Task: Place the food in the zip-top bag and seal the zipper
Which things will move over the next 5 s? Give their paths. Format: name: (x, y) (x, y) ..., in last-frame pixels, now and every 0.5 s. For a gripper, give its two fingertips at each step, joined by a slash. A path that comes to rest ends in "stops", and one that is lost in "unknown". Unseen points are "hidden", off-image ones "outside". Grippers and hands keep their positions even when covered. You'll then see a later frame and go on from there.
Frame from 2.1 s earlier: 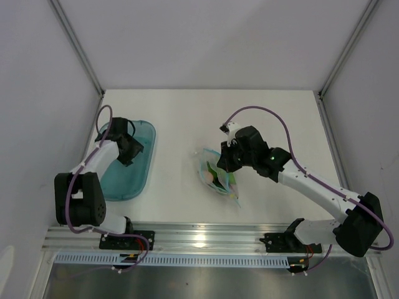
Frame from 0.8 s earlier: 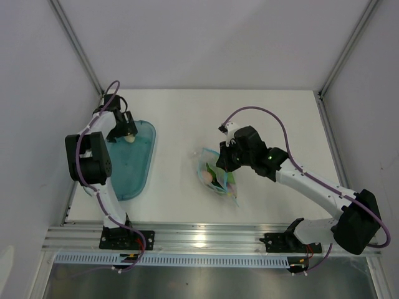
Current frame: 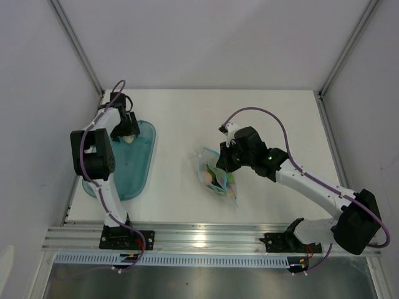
white egg: (128, 137) (125, 138) (125, 136) (123, 138) (120, 140) (114, 143) stops
robot's left gripper: (121, 141)/(136, 137) (121, 140)/(138, 137) (122, 139)/(137, 136) (119, 143)/(134, 140) (113, 142)/(128, 141) (108, 147)/(121, 146) (105, 149)/(118, 148) (103, 146)/(119, 146) (105, 143)/(117, 143) (105, 145)/(117, 144) (101, 141)/(114, 139)

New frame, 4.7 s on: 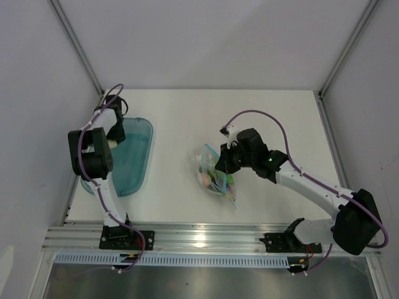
white egg: (111, 143) (114, 139) (124, 136) hidden hidden hidden hidden (208, 168) (211, 171) (213, 176) (214, 179)
clear zip-top bag with blue zipper: (214, 173) (213, 171) (211, 166) (210, 163) (209, 162) (209, 162) (209, 163) (207, 164) (209, 166) (212, 171) (214, 174)
robot's left gripper: (104, 145)/(116, 144) (105, 140)/(118, 138) (115, 135)/(129, 133) (138, 134)/(152, 134) (161, 124)/(177, 125) (183, 137)/(198, 139) (195, 144)/(208, 147) (189, 145)/(211, 150) (170, 130)/(194, 133) (179, 144)/(200, 143) (193, 157)/(211, 150)
robot's right gripper: (216, 167)/(216, 167) (213, 165)/(213, 165) (208, 153)/(208, 153) (206, 154)/(206, 154) (204, 150)/(204, 150) (203, 149)/(203, 149) (203, 149)/(203, 149) (205, 147)/(205, 147) (207, 153)/(207, 153) (209, 159)/(209, 159) (208, 162)/(208, 162)

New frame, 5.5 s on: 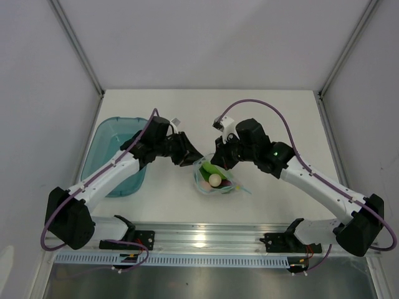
white egg: (215, 180) (217, 179) (217, 177) (216, 177) (215, 179) (212, 178) (208, 176) (203, 175) (202, 176) (199, 178) (197, 181)
clear zip-top bag with blue zipper: (216, 176) (217, 175) (217, 173) (216, 172) (215, 173) (213, 172) (207, 170) (199, 168) (198, 168) (199, 172) (199, 177)
robot's left gripper: (201, 161)/(204, 158) (200, 158)/(200, 158) (181, 152)/(194, 151) (185, 144)/(198, 150) (189, 146)/(200, 152) (197, 151)/(200, 152) (186, 146)/(186, 146) (183, 147)/(183, 147) (180, 148)/(180, 148) (168, 146)/(183, 155) (203, 155)/(209, 176)
robot's right gripper: (211, 161)/(211, 161) (212, 159)/(212, 159) (210, 157)/(210, 157) (207, 156)/(207, 156) (206, 157)/(206, 157) (205, 158)/(205, 158) (209, 162)/(219, 155) (212, 188)/(219, 177) (222, 180)/(222, 180) (218, 178)/(218, 178) (214, 183)/(214, 183)

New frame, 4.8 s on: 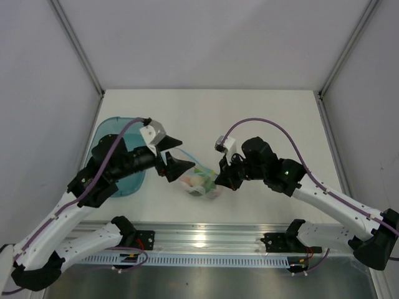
clear zip-top bag with blue zipper: (199, 176) (199, 177) (201, 177) (201, 178) (204, 182) (203, 183) (202, 184) (201, 184) (203, 184) (204, 184) (210, 183)
robot's left gripper: (184, 143)/(196, 162) (208, 156)/(213, 176) (214, 168)/(215, 179) (217, 171)/(217, 181) (216, 173)/(216, 175) (215, 171)/(215, 178) (218, 168)/(218, 177) (219, 172)/(219, 173) (219, 173)/(219, 173) (212, 170)/(212, 170) (199, 171)/(199, 171)
robot's right gripper: (215, 182)/(215, 182) (214, 183)/(214, 183) (214, 183)/(214, 183) (214, 183)/(214, 183) (219, 180)/(219, 180) (219, 178)/(219, 178) (218, 179)/(218, 179) (218, 179)/(218, 179) (219, 177)/(219, 177) (223, 172)/(223, 172) (233, 165)/(233, 165)

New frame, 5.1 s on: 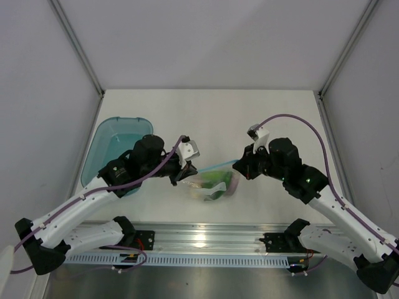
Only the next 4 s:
white egg: (196, 187) (196, 187) (198, 188) (197, 189) (196, 189) (197, 177) (202, 155) (209, 135) (208, 135)
clear zip-top bag with blue zipper: (210, 183) (212, 181) (213, 180) (213, 180) (211, 178) (212, 164) (218, 143) (221, 137) (220, 137)
robot's left gripper: (196, 171)/(196, 171) (185, 171)/(185, 171) (179, 170)/(179, 170) (178, 170)/(178, 170) (166, 160)/(179, 172) (145, 146)/(167, 157) (162, 165)/(178, 178) (164, 168)/(180, 178) (169, 177)/(182, 179)
robot's right gripper: (234, 165)/(234, 165) (240, 163)/(240, 163) (244, 163)/(244, 163) (245, 163)/(245, 163) (244, 163)/(244, 163) (236, 147)/(236, 147) (251, 130)/(251, 130) (251, 130)/(263, 137) (236, 147)/(257, 151)

